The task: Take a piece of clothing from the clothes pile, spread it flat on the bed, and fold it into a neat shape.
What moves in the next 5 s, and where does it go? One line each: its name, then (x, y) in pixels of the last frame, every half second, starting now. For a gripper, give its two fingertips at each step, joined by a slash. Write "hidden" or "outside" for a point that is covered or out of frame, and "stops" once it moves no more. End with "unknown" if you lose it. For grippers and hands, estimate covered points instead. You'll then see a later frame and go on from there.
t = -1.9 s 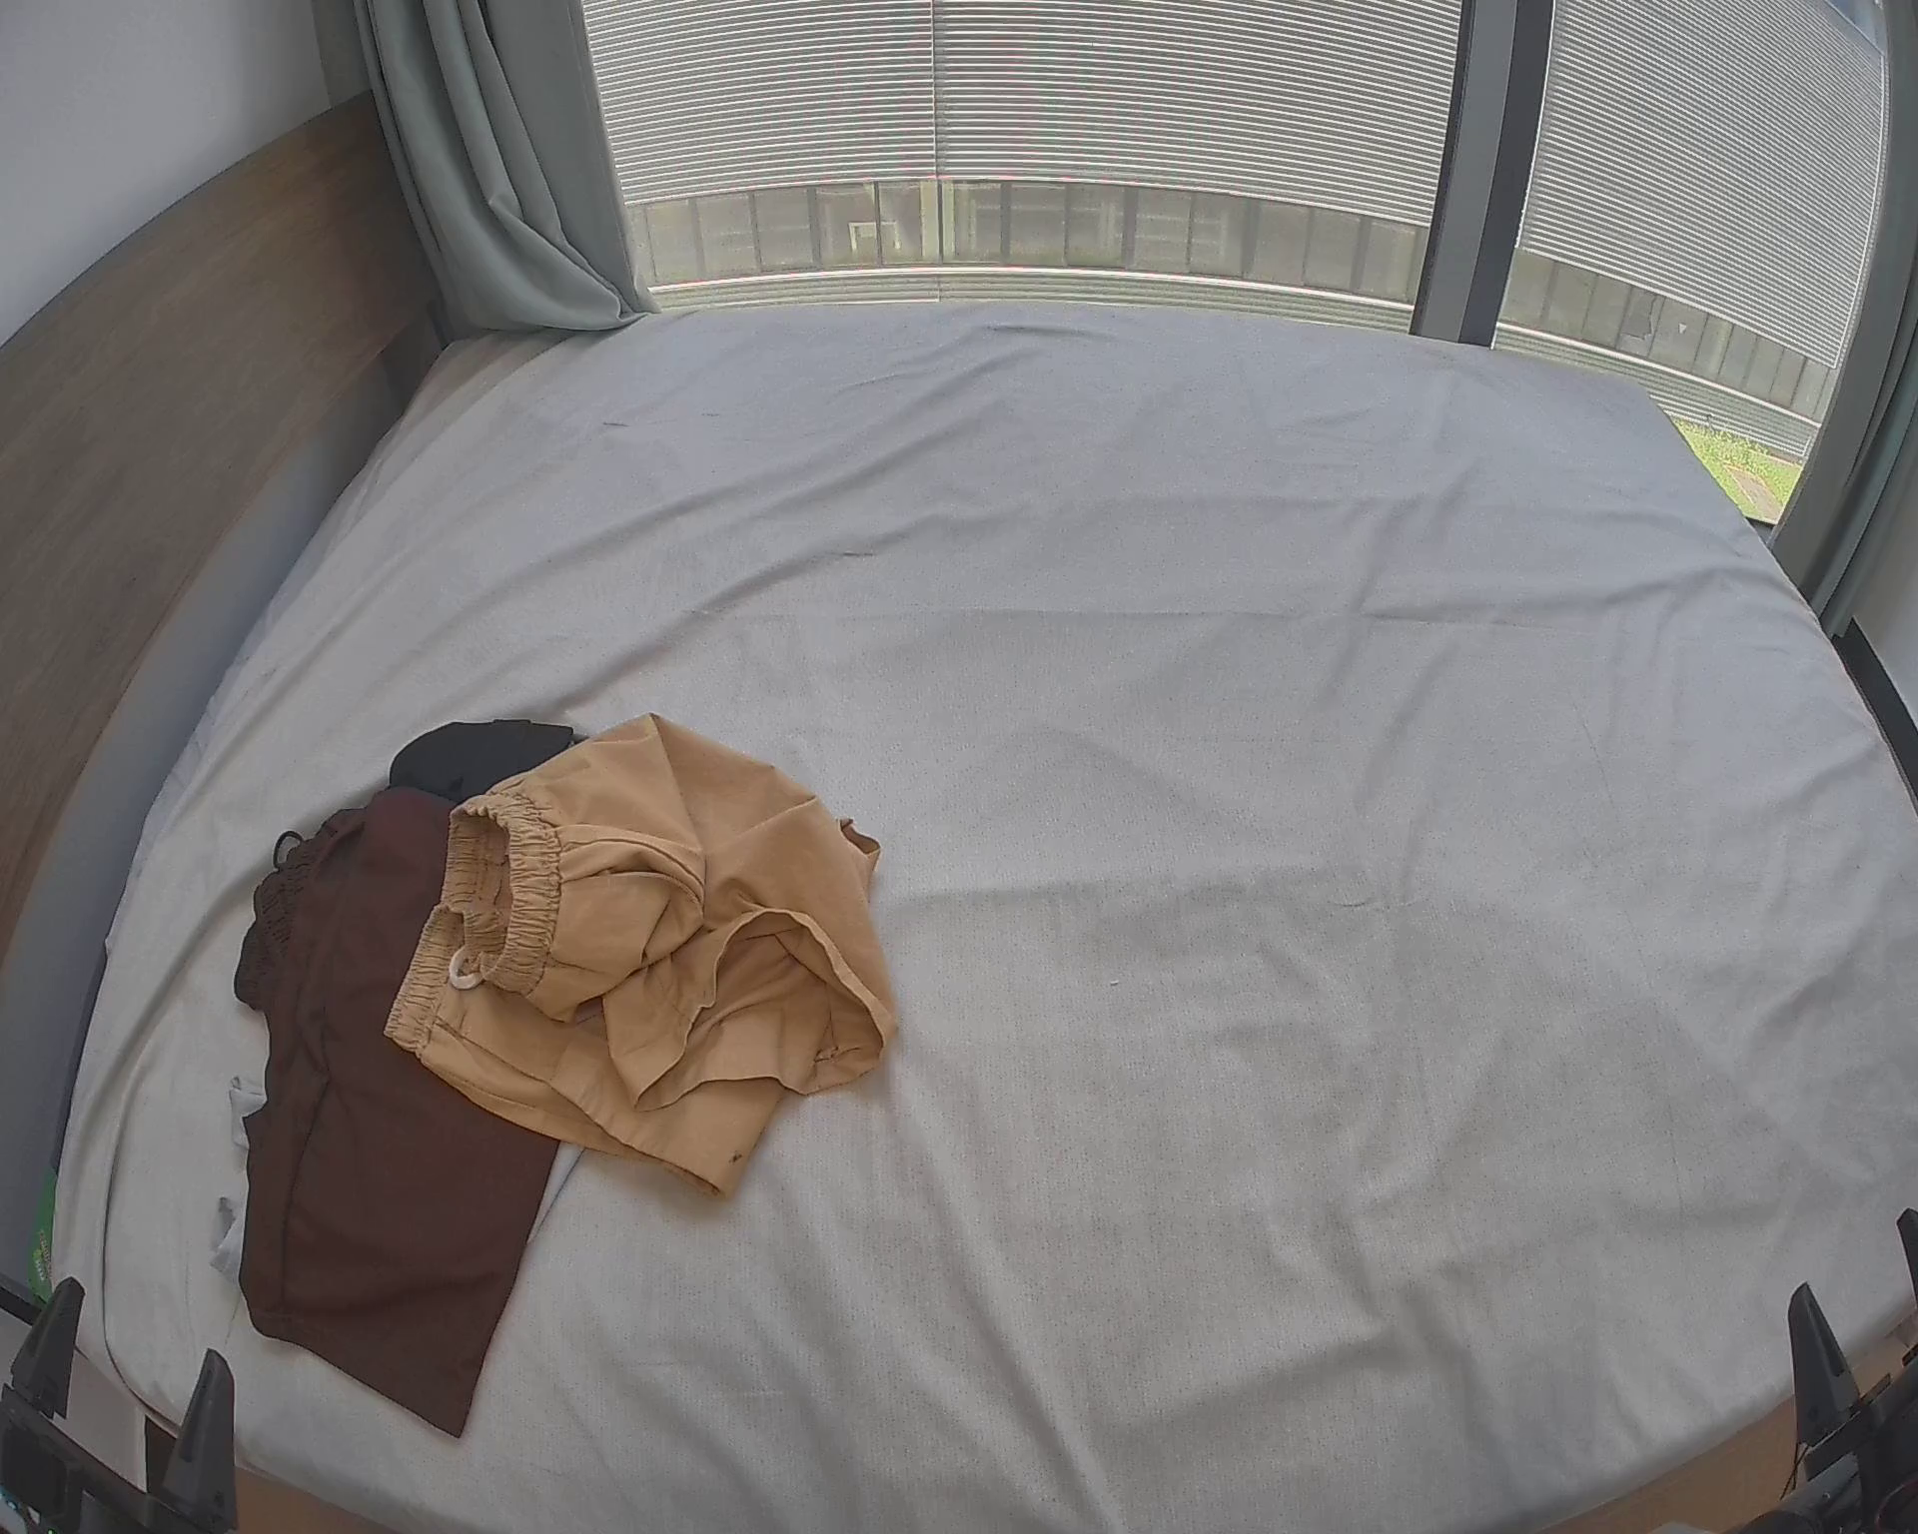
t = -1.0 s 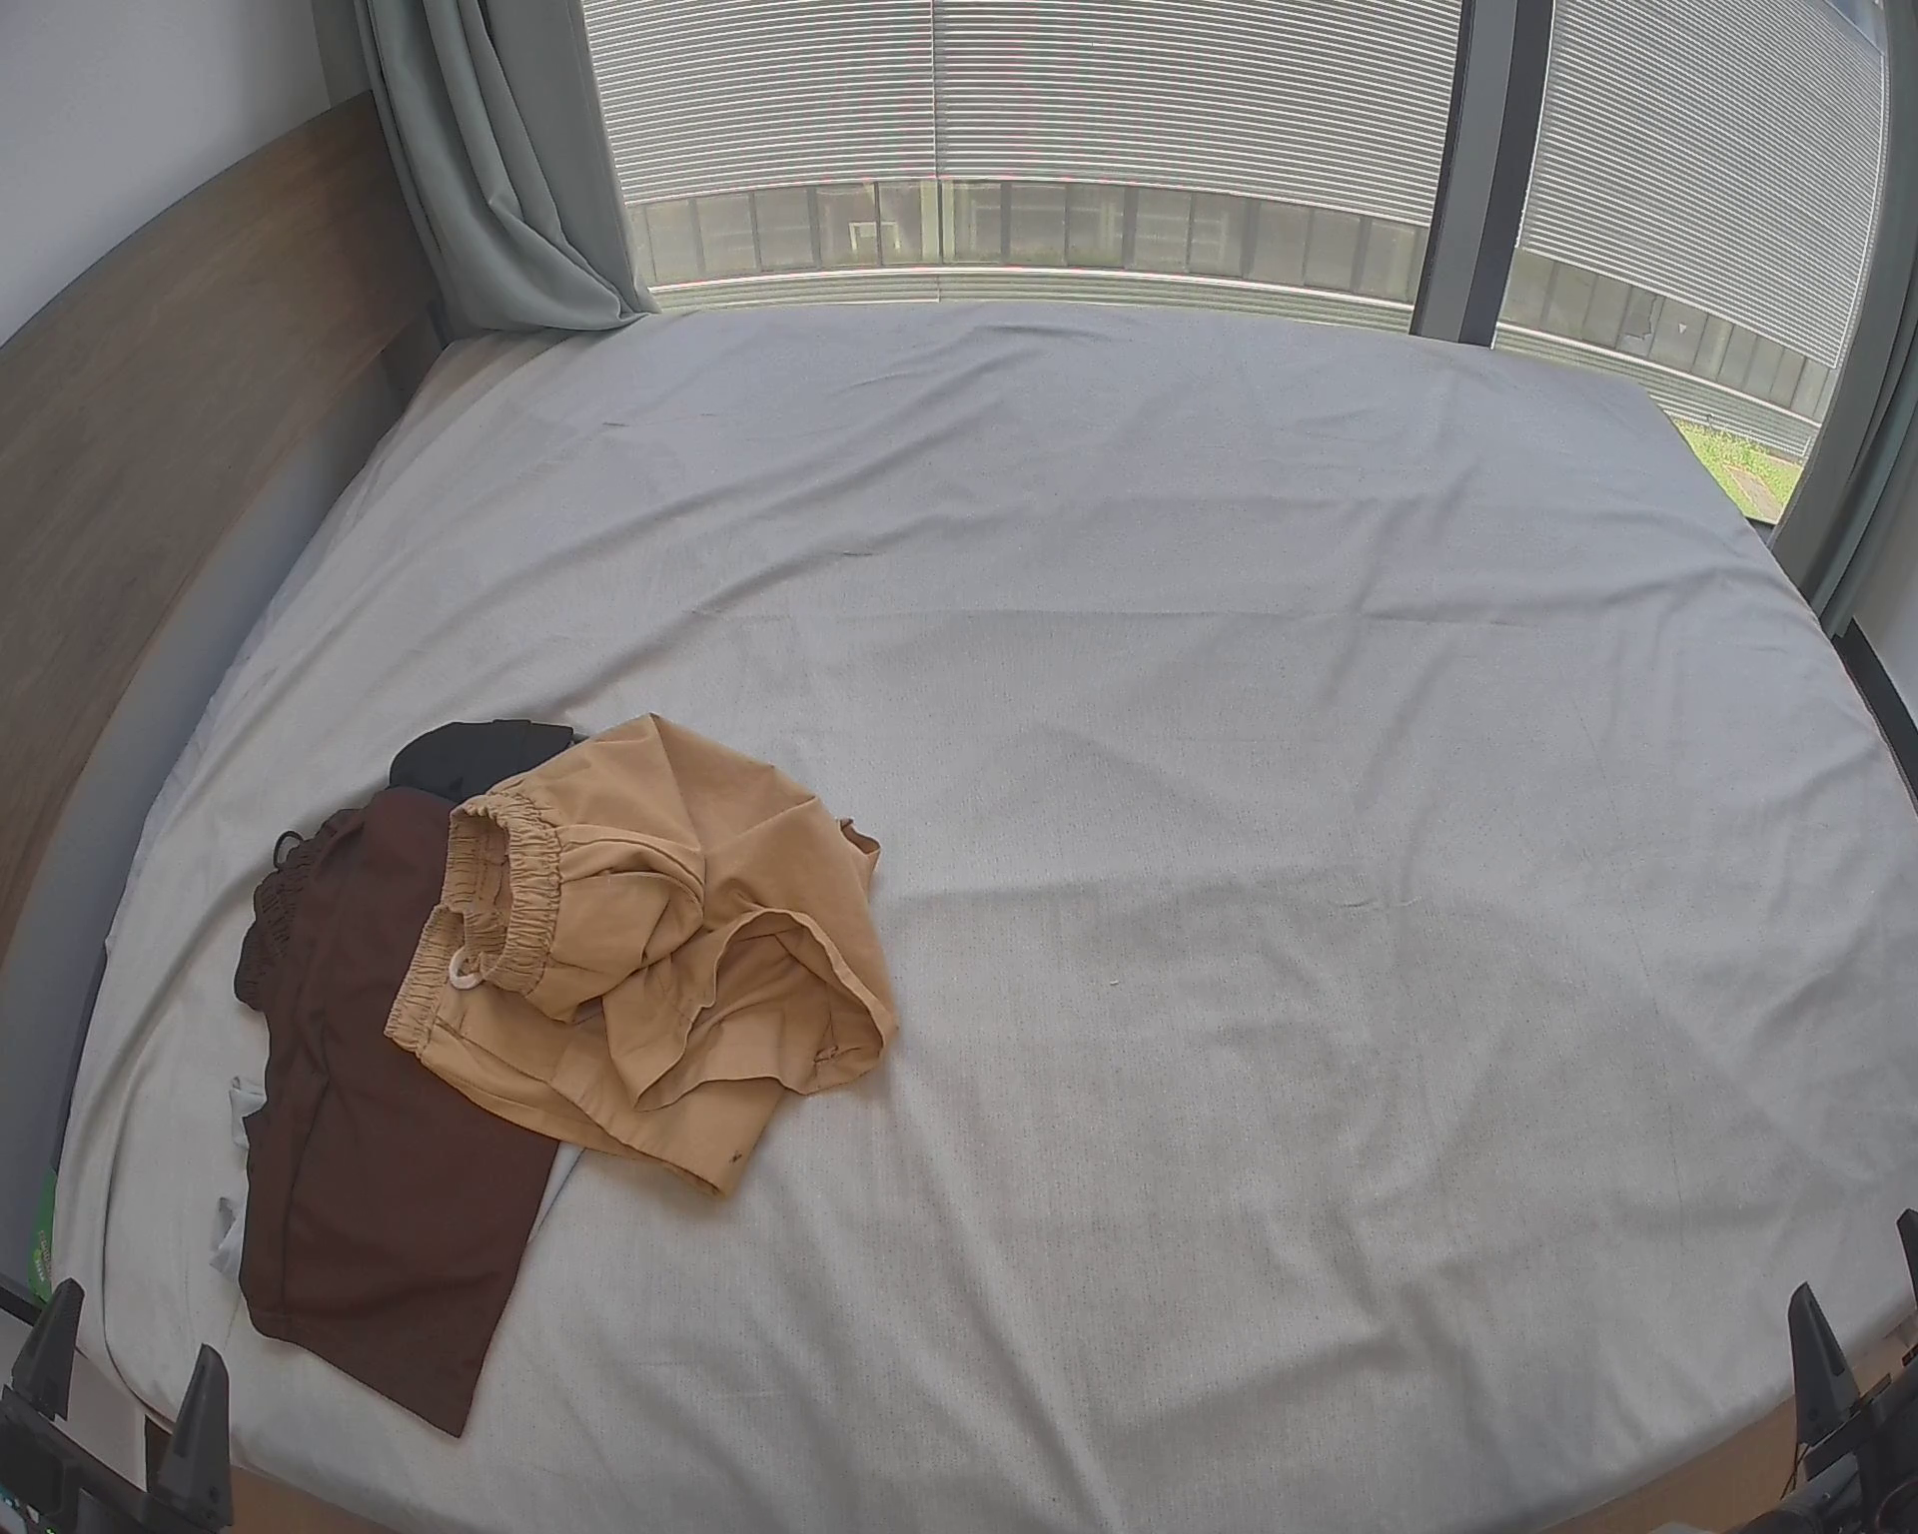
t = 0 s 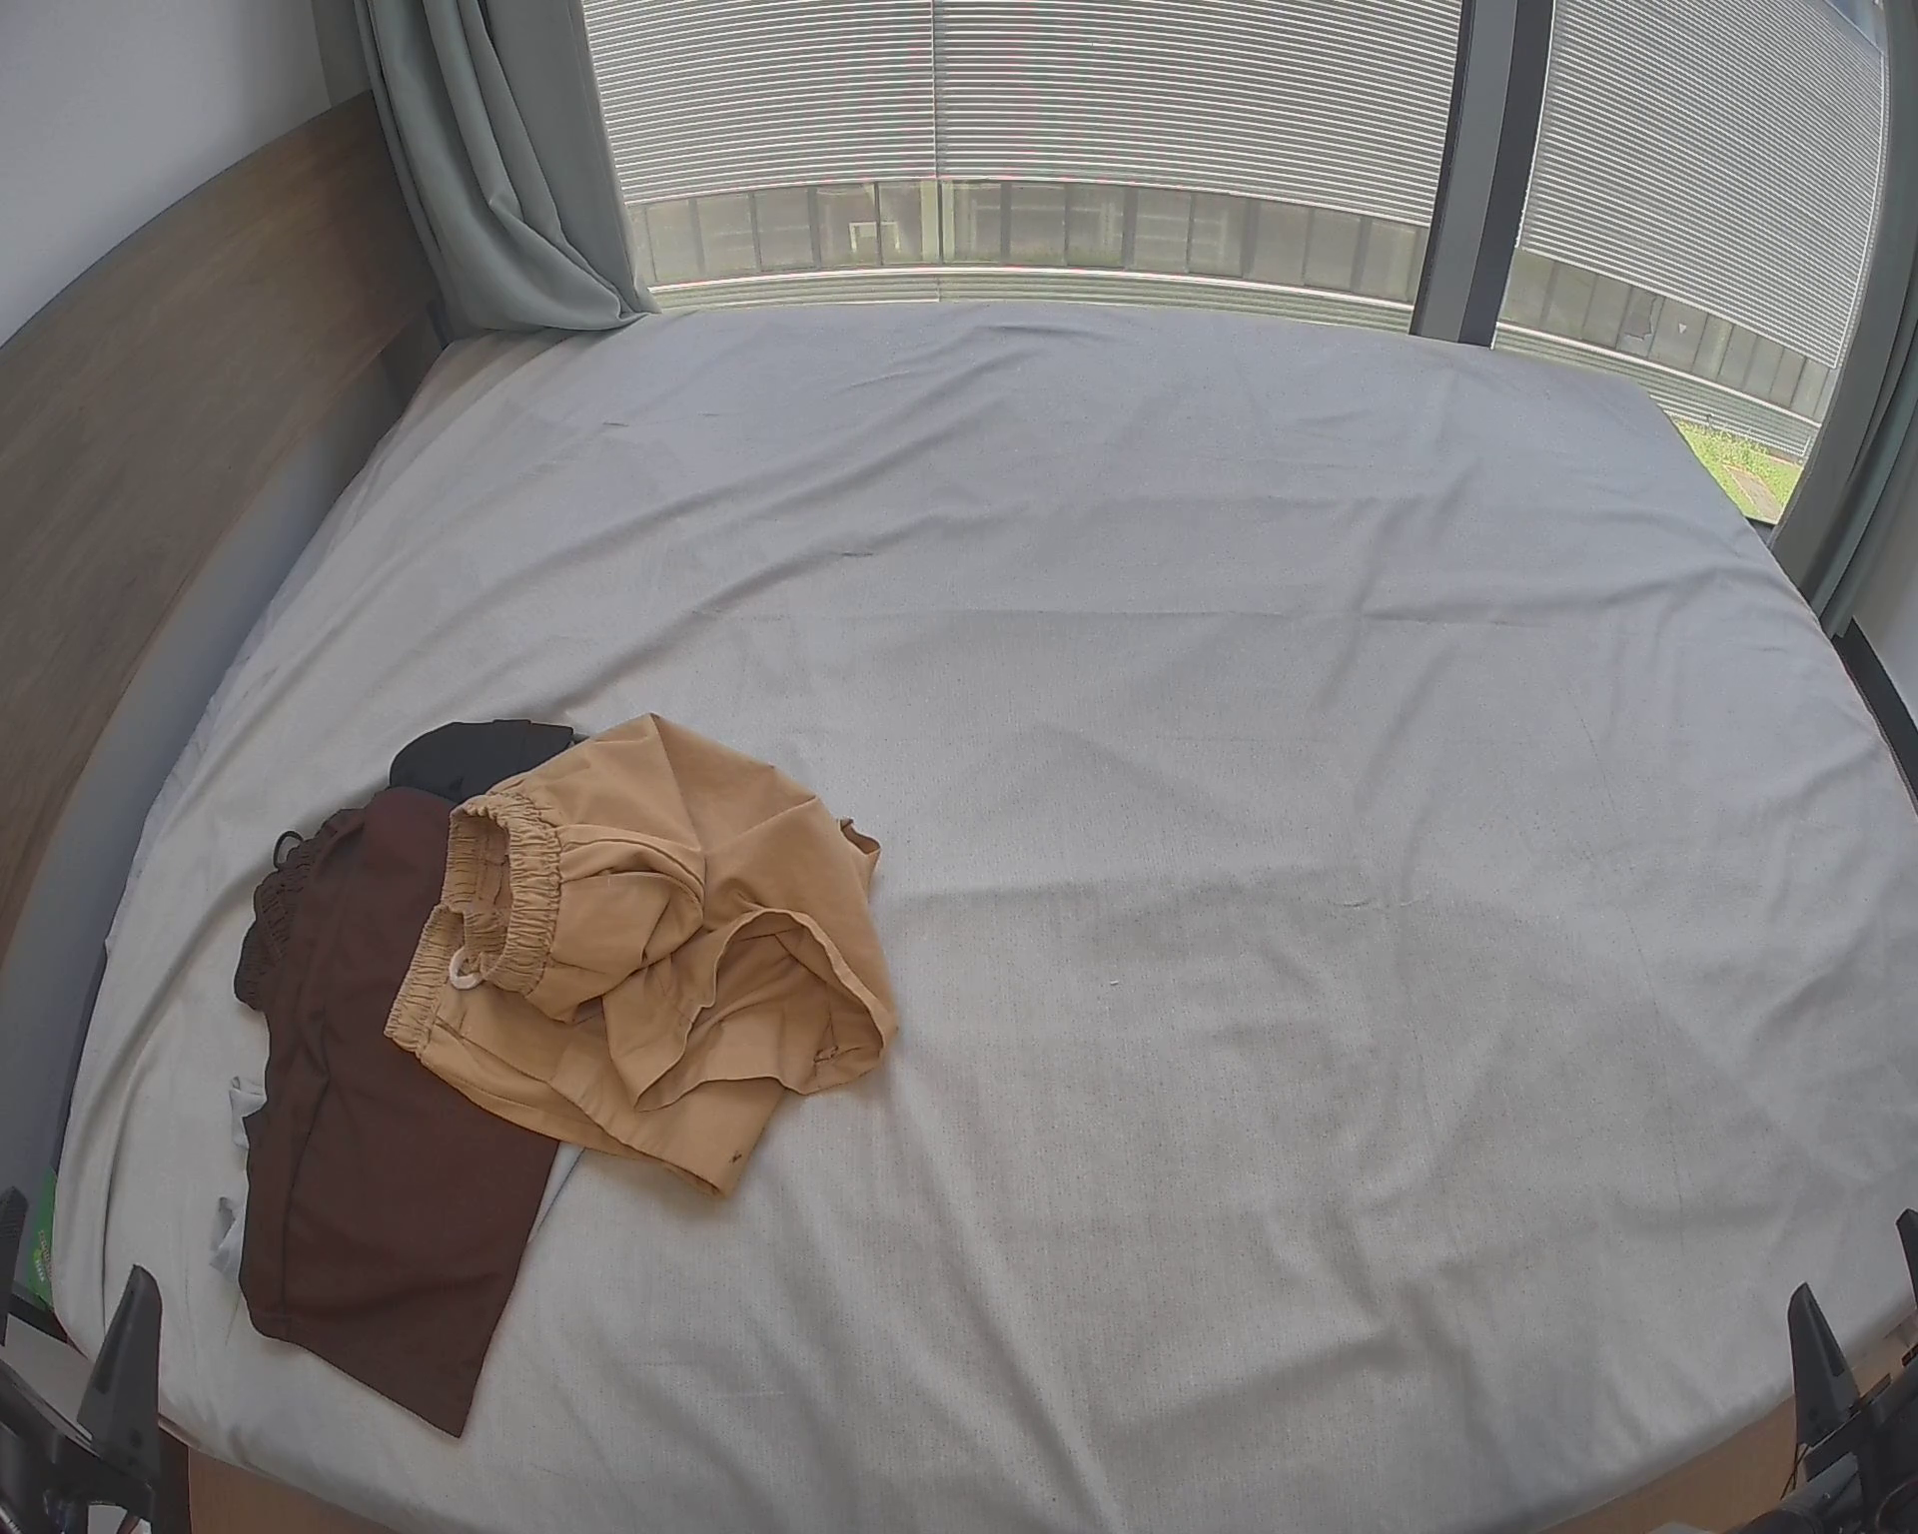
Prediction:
robot's left gripper: (25, 1195)/(144, 1272) (51, 1159)/(160, 1233) (98, 1092)/(190, 1145) (174, 1044)/(271, 1078) (248, 1003)/(343, 1013) (303, 973)/(397, 966) (353, 922)/(449, 903) (404, 891)/(501, 865) (443, 878)/(539, 853) (482, 879)/(578, 854) (528, 872)/(623, 852)

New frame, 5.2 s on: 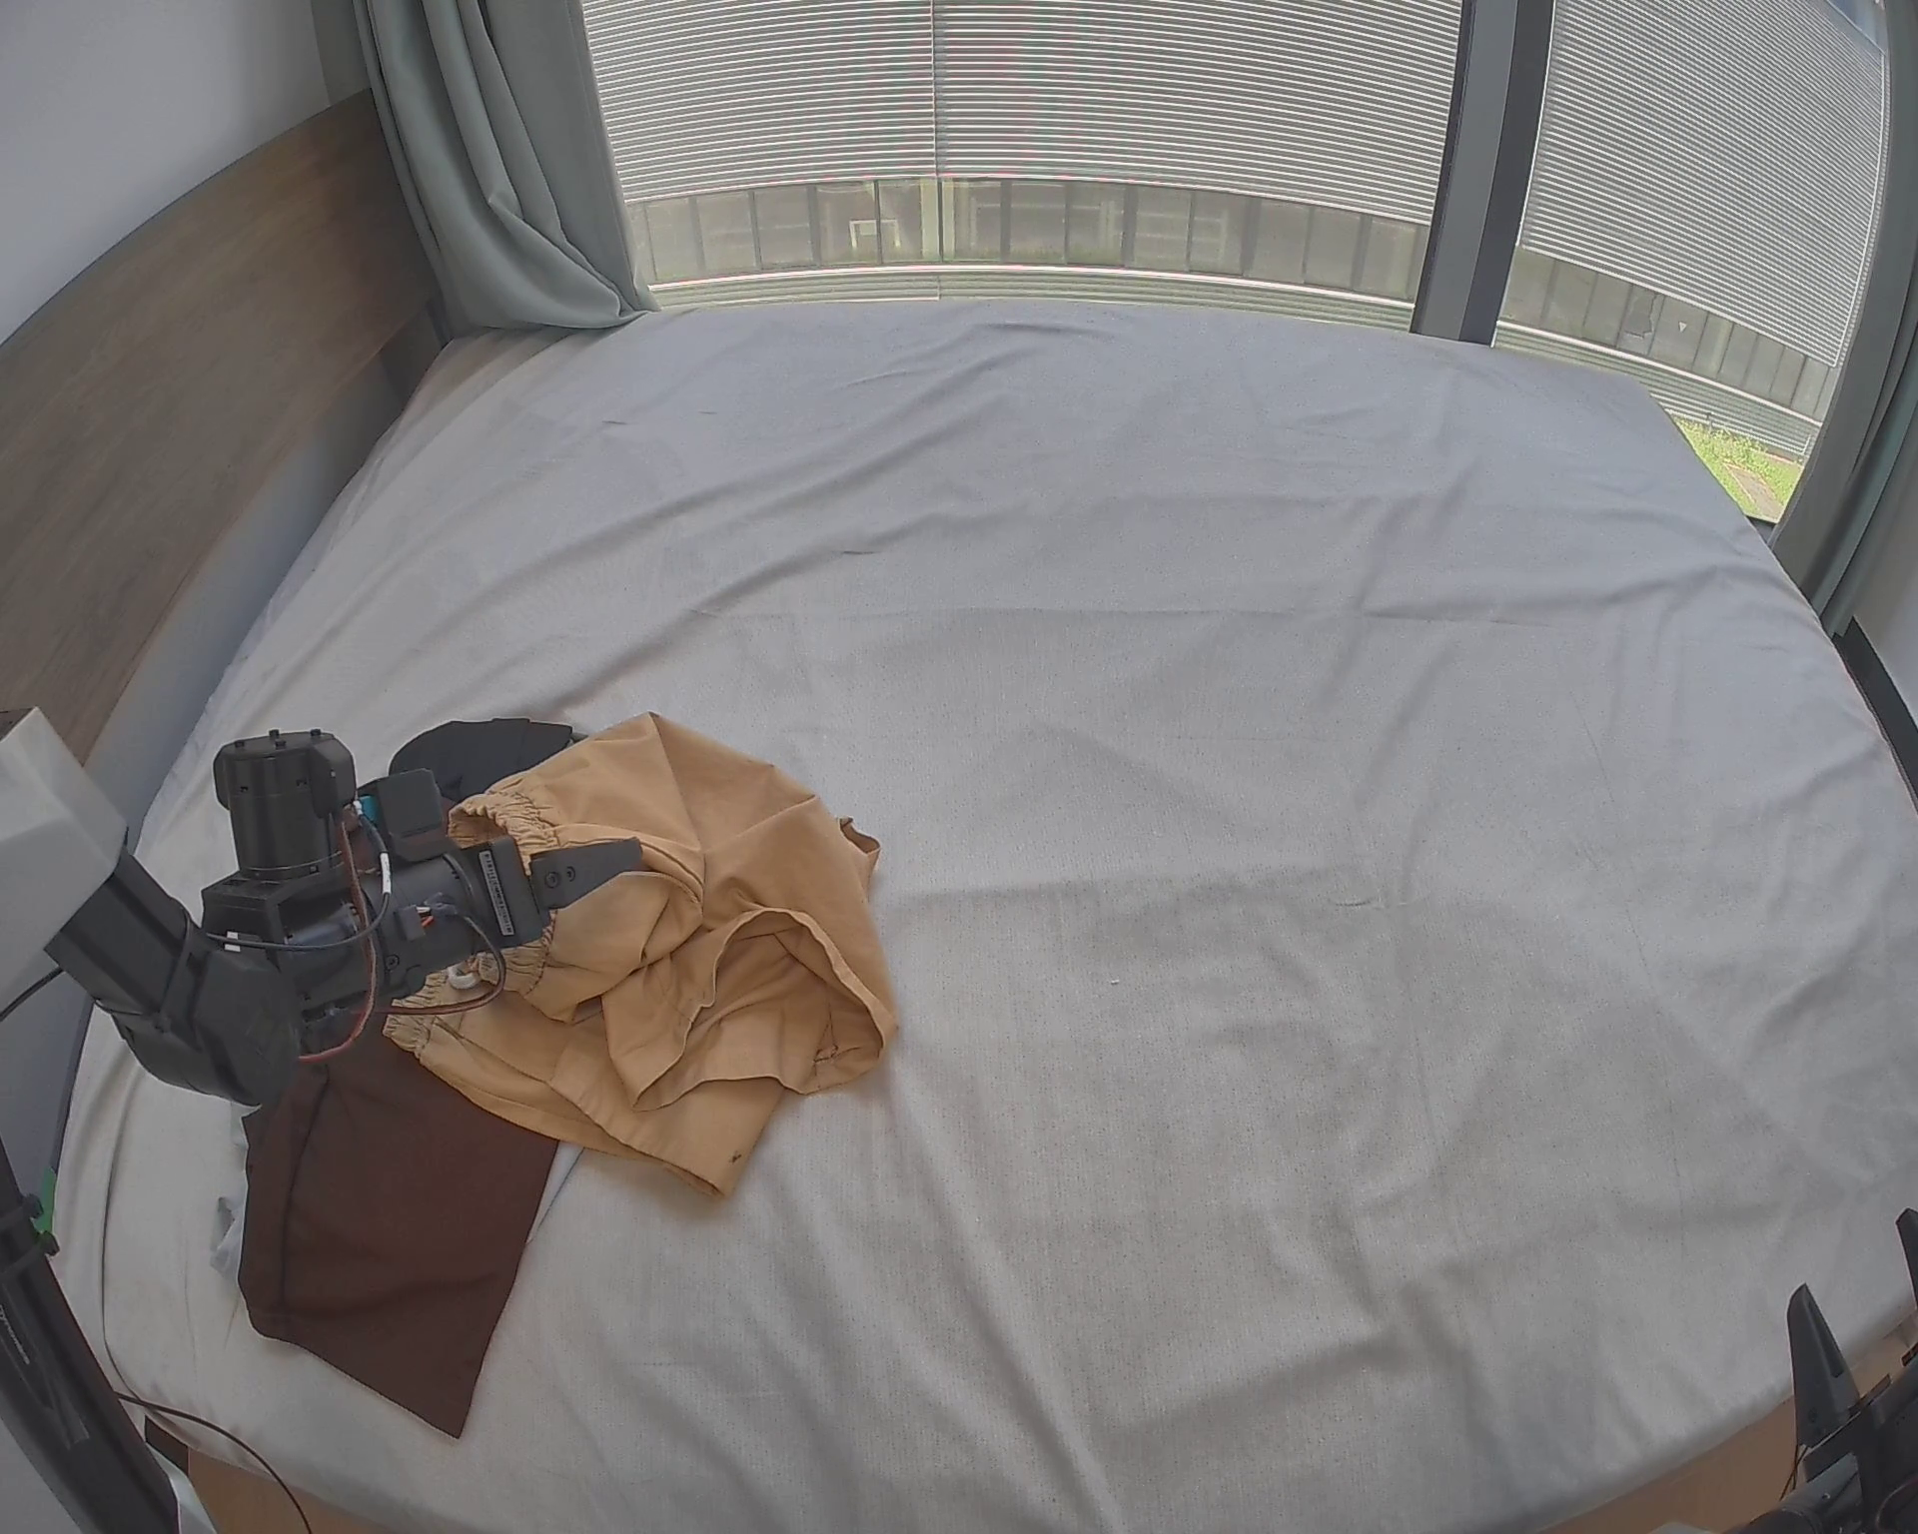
tan drawstring shorts: (659, 947) (659, 947) (662, 949) (665, 950) (665, 947) (662, 941) (662, 936) (685, 934) (713, 932) (760, 932) (833, 932)
robot's left gripper: (542, 875)/(638, 855) (552, 872)/(647, 852) (608, 872)/(614, 871) (595, 883)/(600, 881) (576, 852)/(581, 850) (563, 798)/(568, 795) (561, 777)/(565, 773) (589, 705)/(594, 698) (639, 696)/(643, 688) (713, 685)/(719, 677) (872, 670)/(879, 662)

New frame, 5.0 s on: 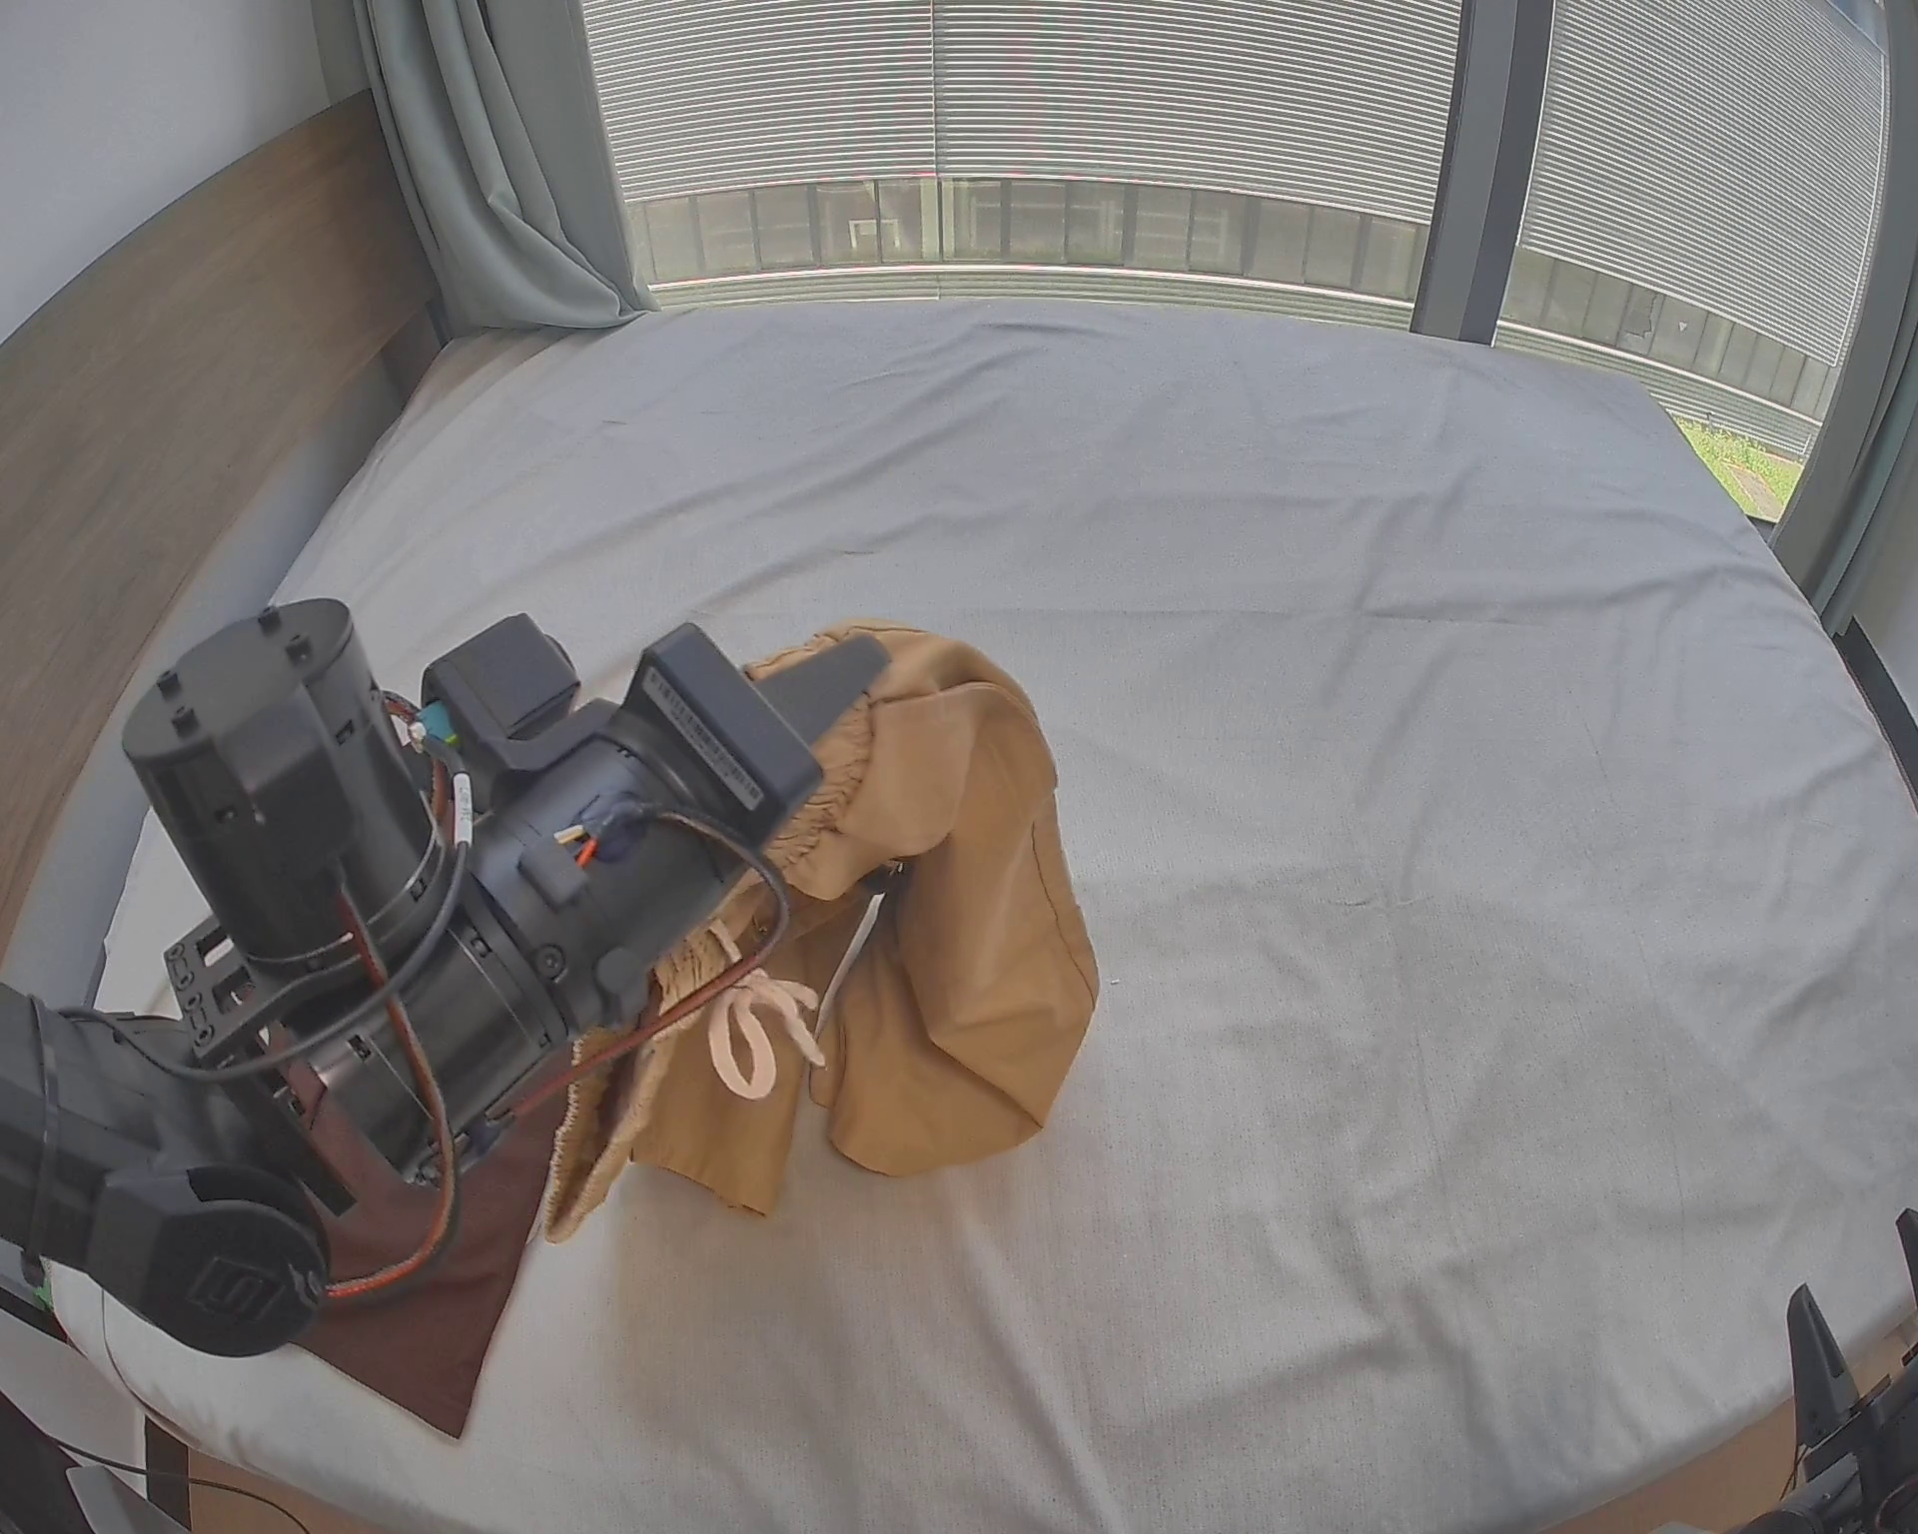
tan drawstring shorts: (833, 932) (935, 959) (1066, 1006) (1332, 919) (1307, 932) (1160, 999) (1114, 1013) (1091, 1026) (1073, 1041) (1073, 1050) (1073, 1060)
robot's left gripper: (872, 670)/(879, 662) (1106, 680)/(1115, 672) (1330, 687)/(1338, 678) (1544, 317)/(1550, 301) (1385, 512)/(1393, 500) (1088, 725)/(1094, 719) (965, 785)/(971, 780) (821, 826)/(826, 822) (694, 914)/(698, 911) (689, 943)/(695, 940) (694, 974)/(699, 972)

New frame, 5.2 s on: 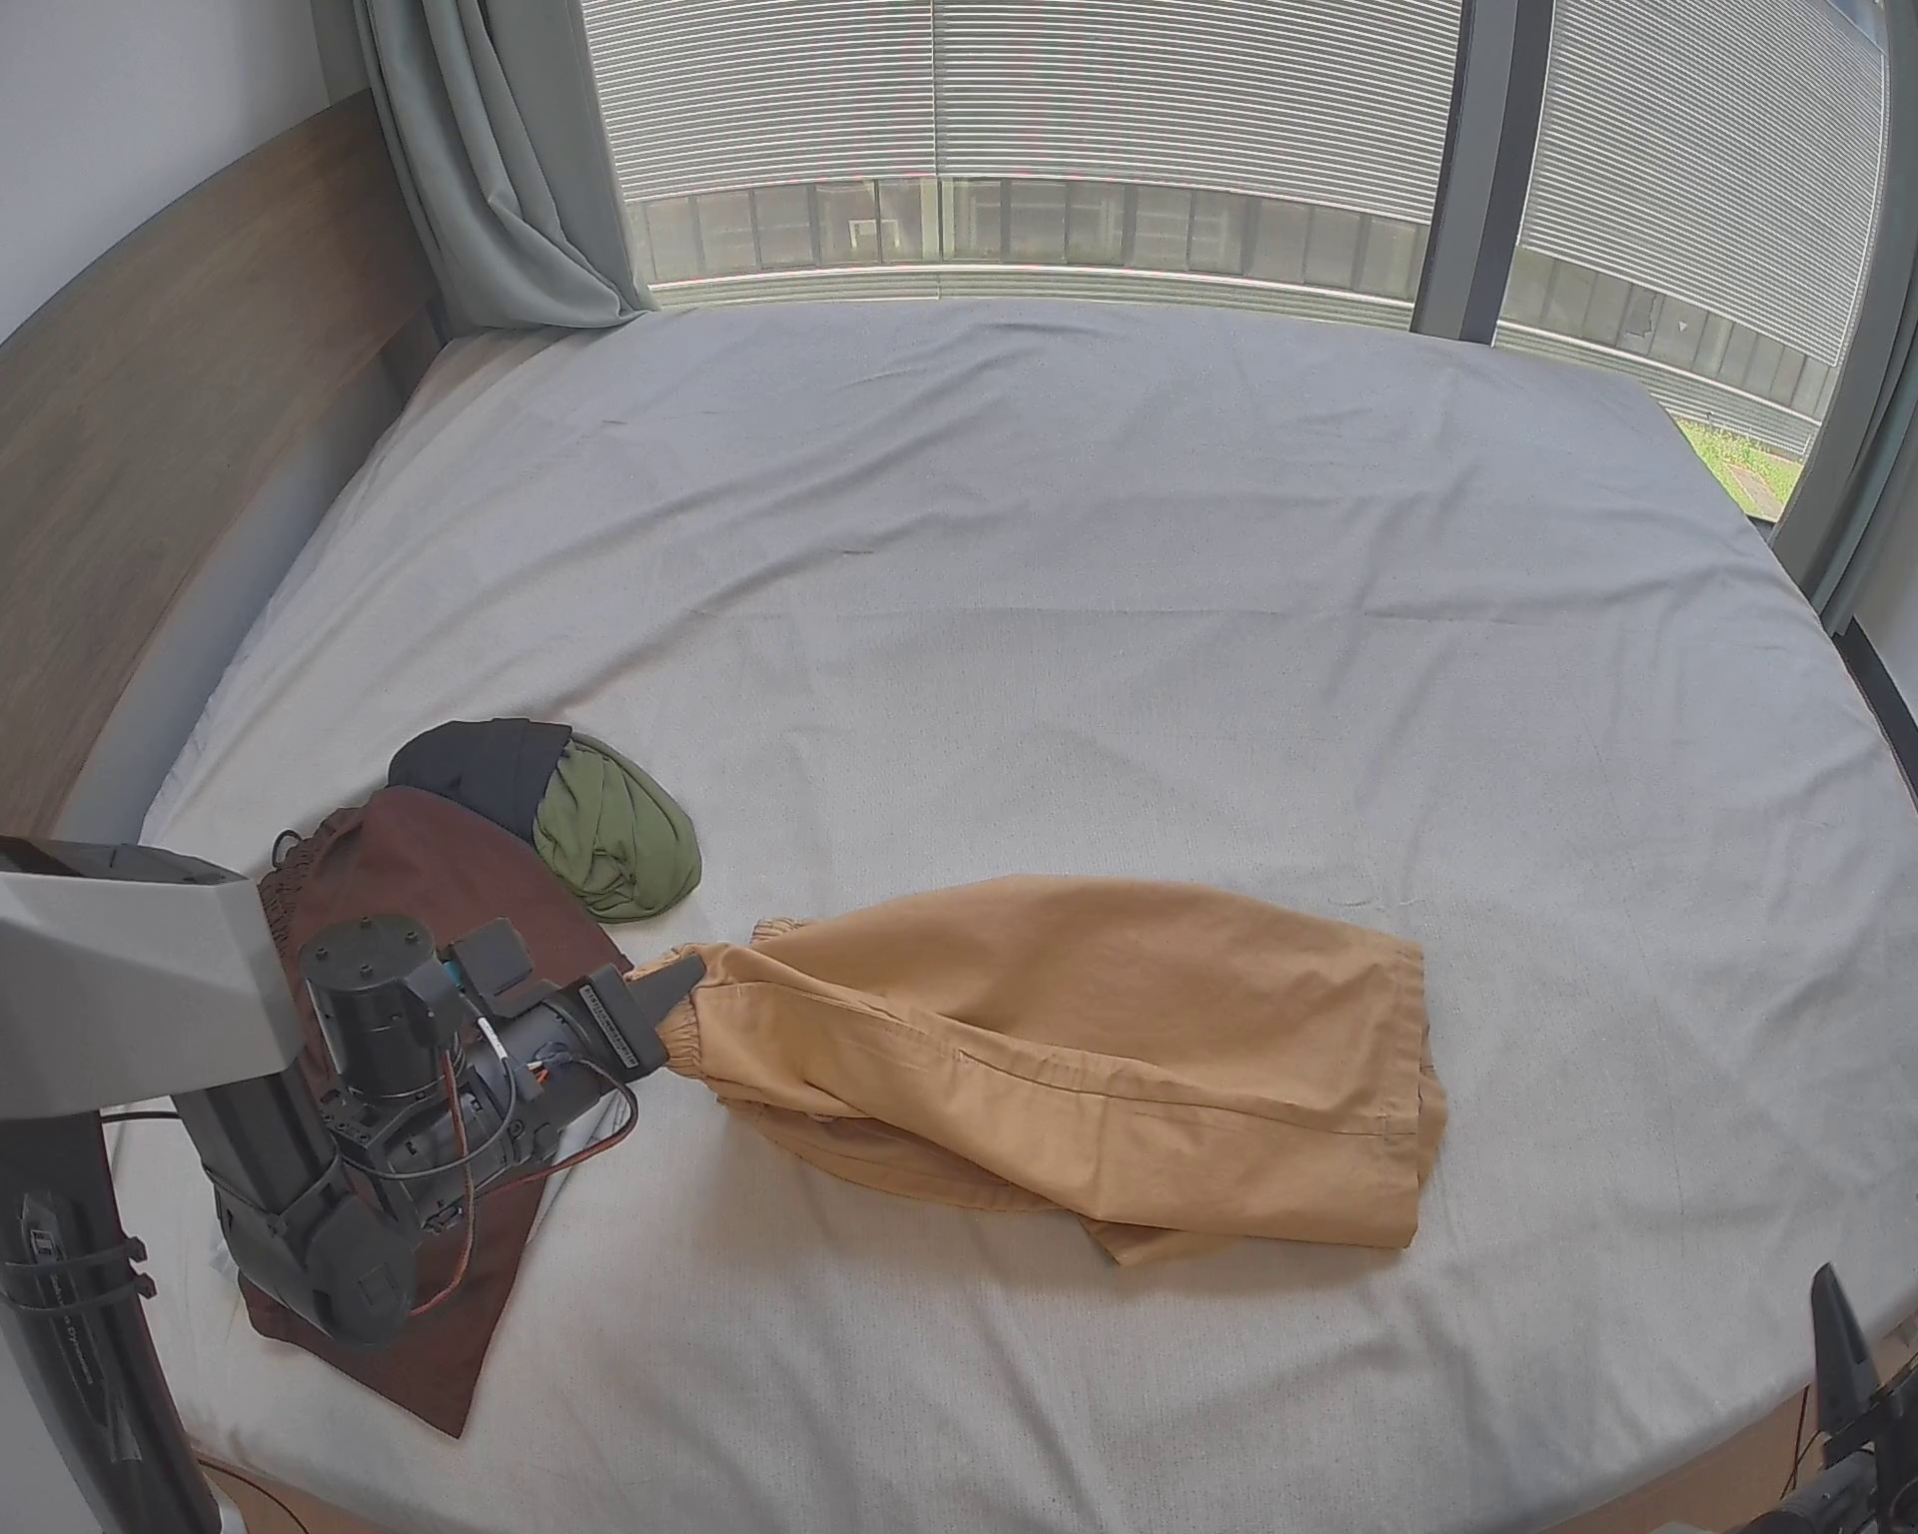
robot's right gripper: (1826, 1267)/outside (1888, 1161)/outside (1828, 1119)/(1910, 1012) (1681, 1064)/(1757, 943) (1600, 997)/(1670, 932) (1517, 1080)/(1583, 1021) (1468, 1088)/(1538, 1044) (1442, 1099)/(1511, 1070) (1414, 1107)/(1483, 1090) (1379, 1123)/(1448, 1120) (1343, 1146)/(1413, 1148)

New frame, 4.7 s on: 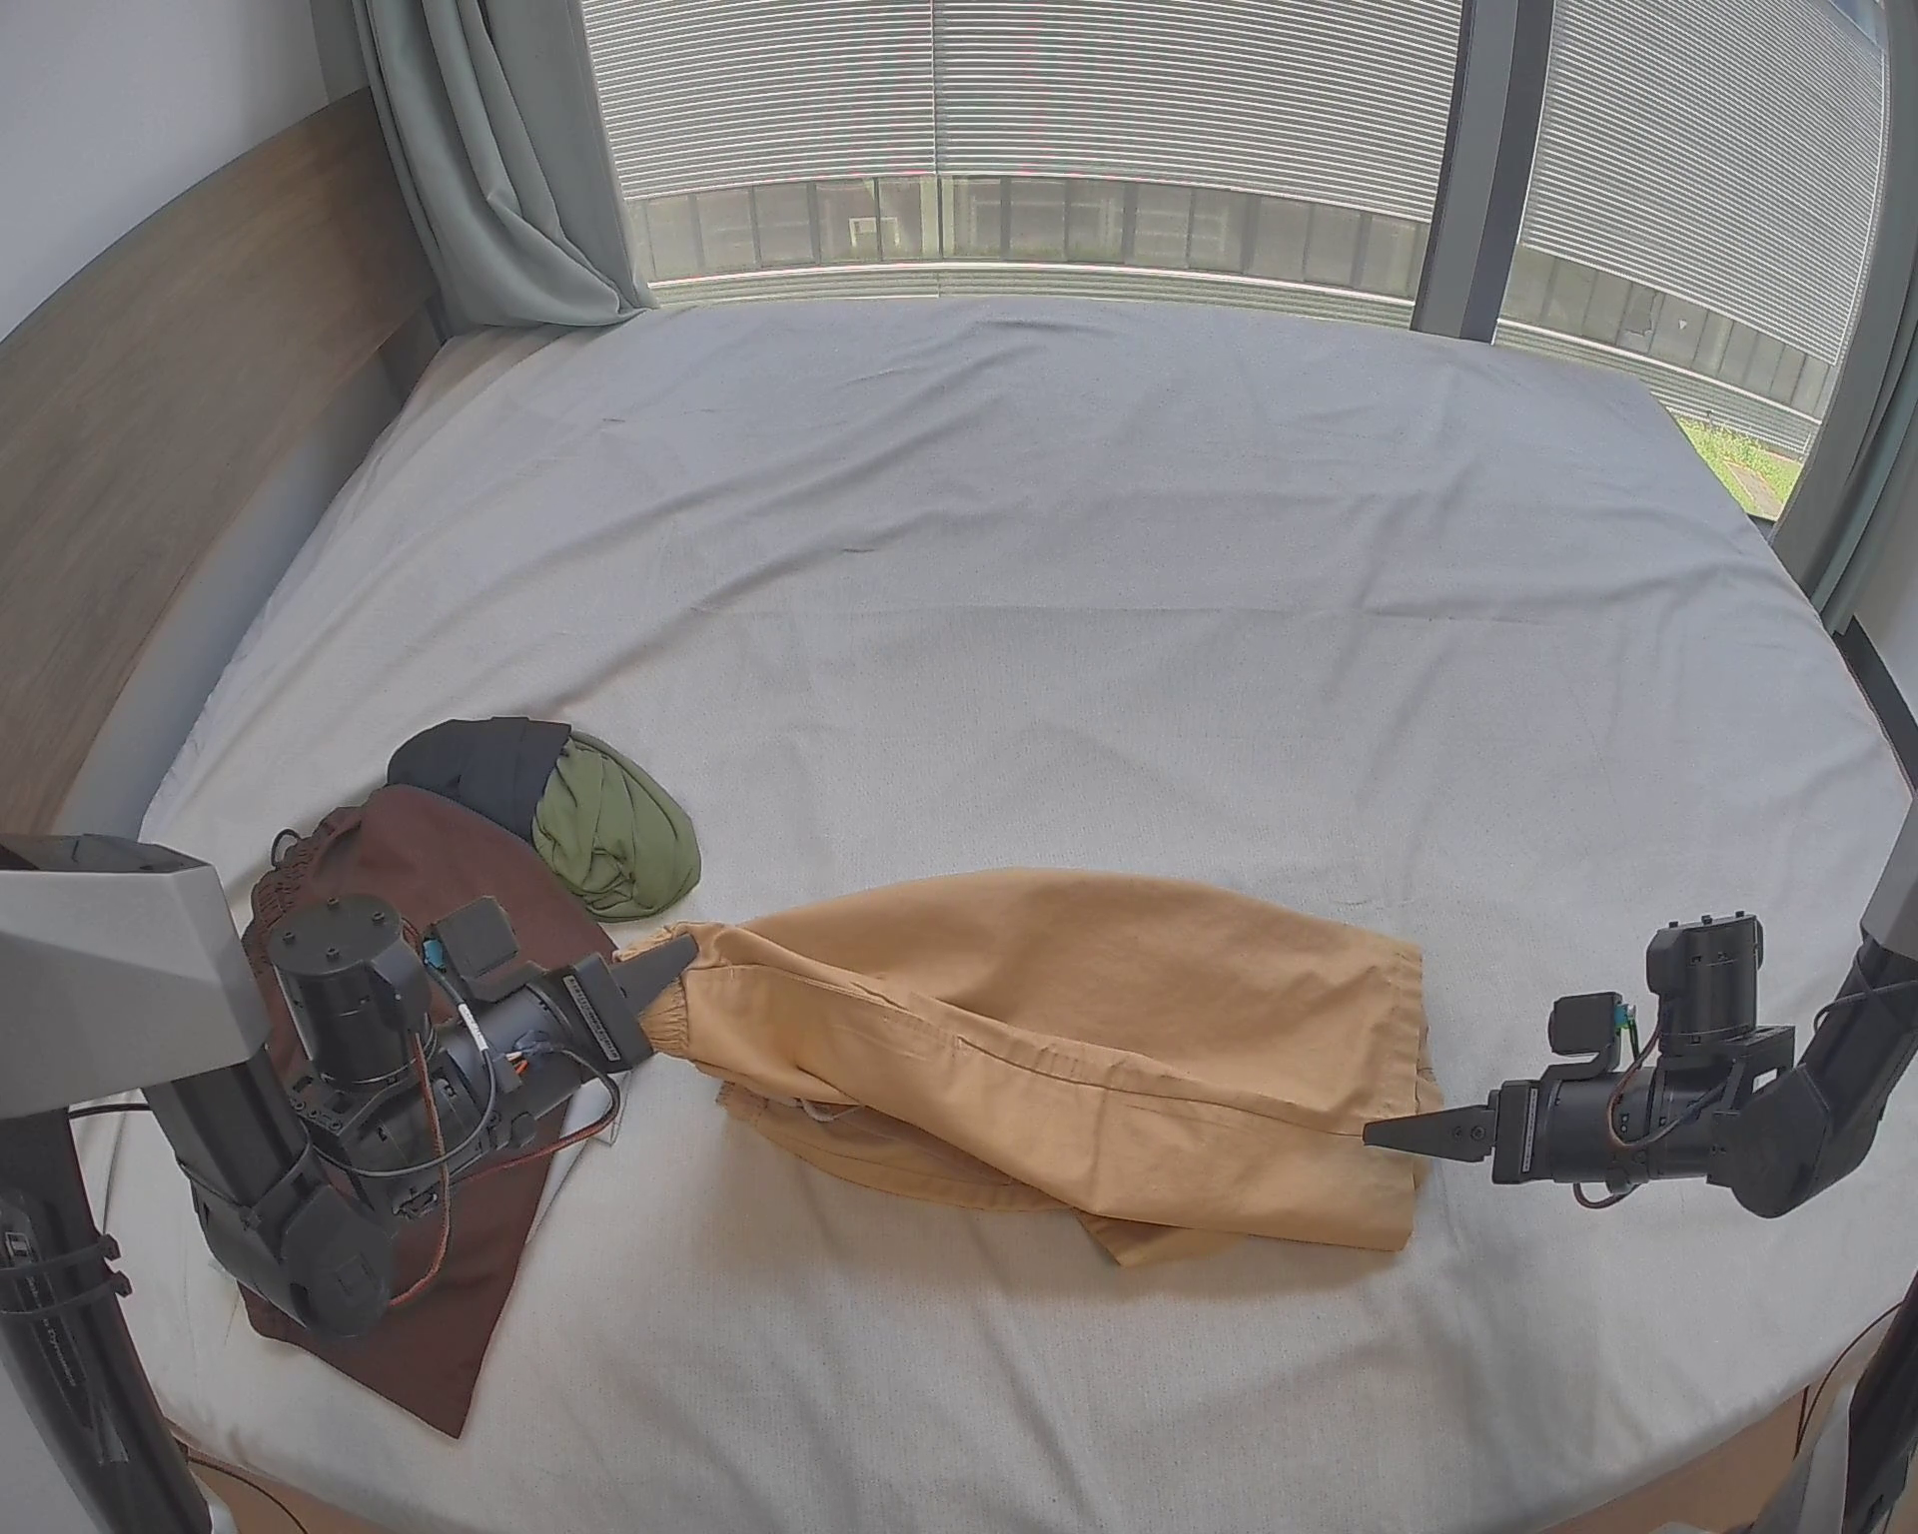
robot's left gripper: (687, 950)/(692, 949) (687, 950)/(692, 948) (687, 949)/(692, 947) (687, 949)/(692, 947) (687, 945)/(692, 943) (689, 945)/(694, 943) (690, 946)/(696, 944) (690, 944)/(695, 942) (690, 940)/(695, 938) (688, 925)/(693, 923) (678, 880)/(683, 878)
robot's right gripper: (1368, 1128)/(1436, 1124) (1325, 1126)/(1392, 1130) (1292, 1122)/(1353, 1131) (1282, 1103)/(1341, 1105) (1326, 1117)/(1329, 1117) (1358, 1096)/(1360, 1096) (1315, 1113)/(1354, 1111) (1285, 1140)/(1328, 1136) (1307, 1132)/(1308, 1132) (1310, 1096)/(1312, 1096) (1324, 1022)/(1325, 1022)

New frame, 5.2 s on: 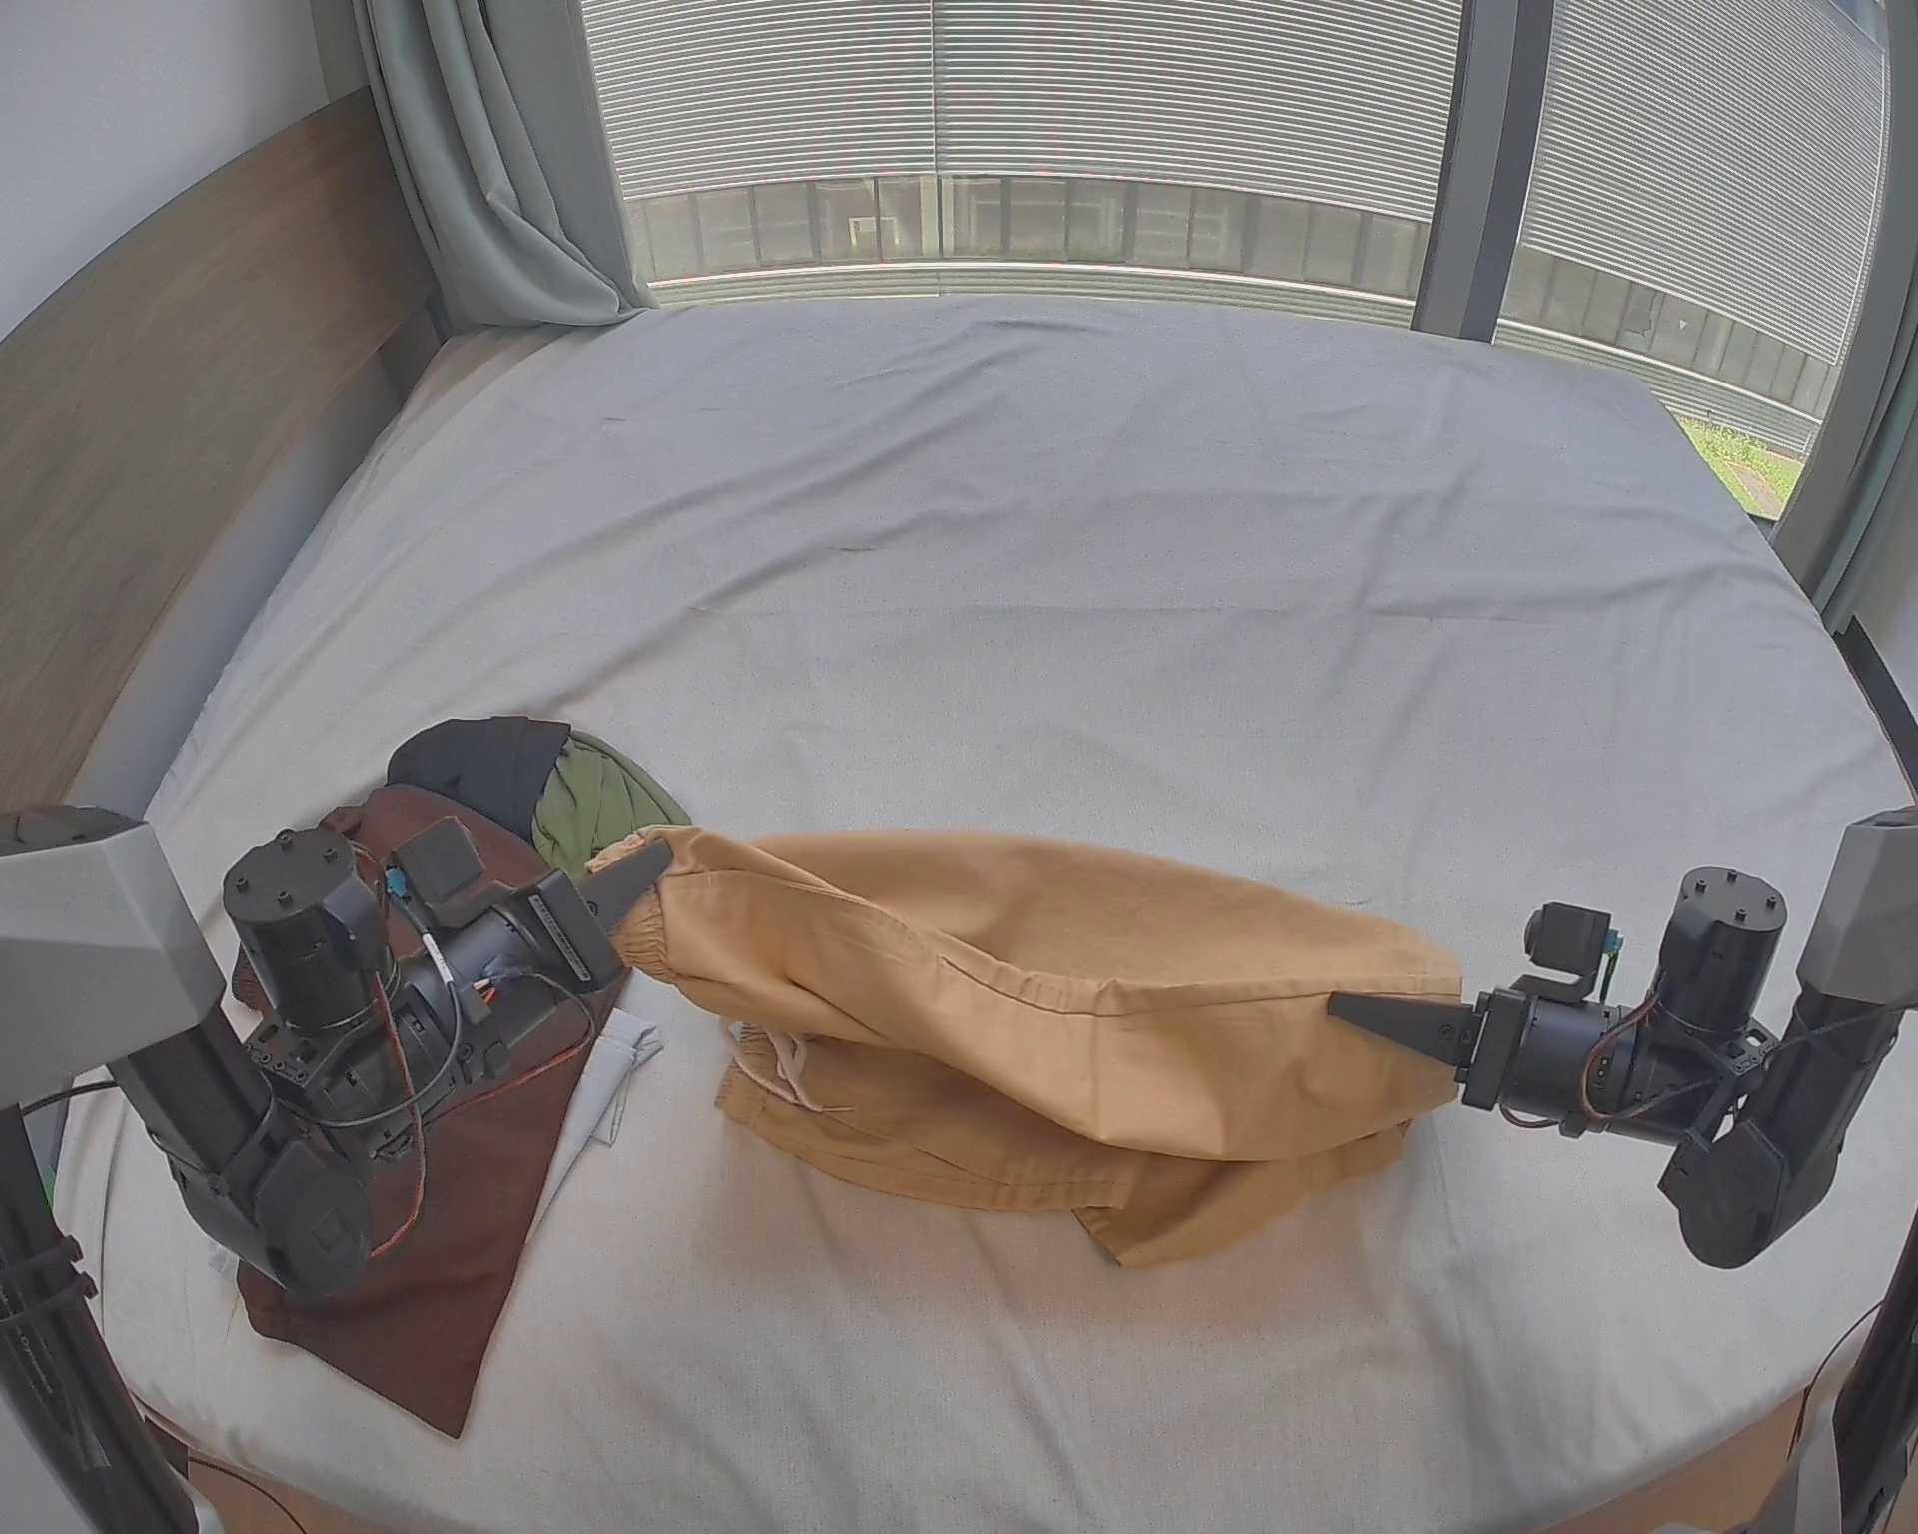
tan drawstring shorts: (1058, 1028) (1043, 1007) (1010, 992) (992, 989) (998, 983) (1012, 977) (1020, 971) (1021, 960) (1019, 956) (1019, 941) (1019, 926)
robot's left gripper: (661, 856)/(666, 854) (629, 807)/(634, 805) (570, 781)/(574, 779) (541, 779)/(545, 777) (548, 772)/(552, 771) (574, 765)/(577, 764) (590, 782)/(595, 782) (584, 775)/(589, 775) (584, 767)/(588, 767) (583, 764)/(587, 765) (568, 748)/(573, 748)
robot's right gripper: (1334, 996)/(1335, 995) (1373, 919)/(1374, 919) (1379, 894)/(1380, 893) (1369, 876)/(1370, 876) (1379, 849)/(1380, 849) (1399, 812)/(1400, 812) (1408, 797)/(1408, 797) (1424, 772)/(1425, 772) (1436, 762)/(1436, 762) (1448, 733)/(1448, 734) (1471, 697)/(1472, 697)

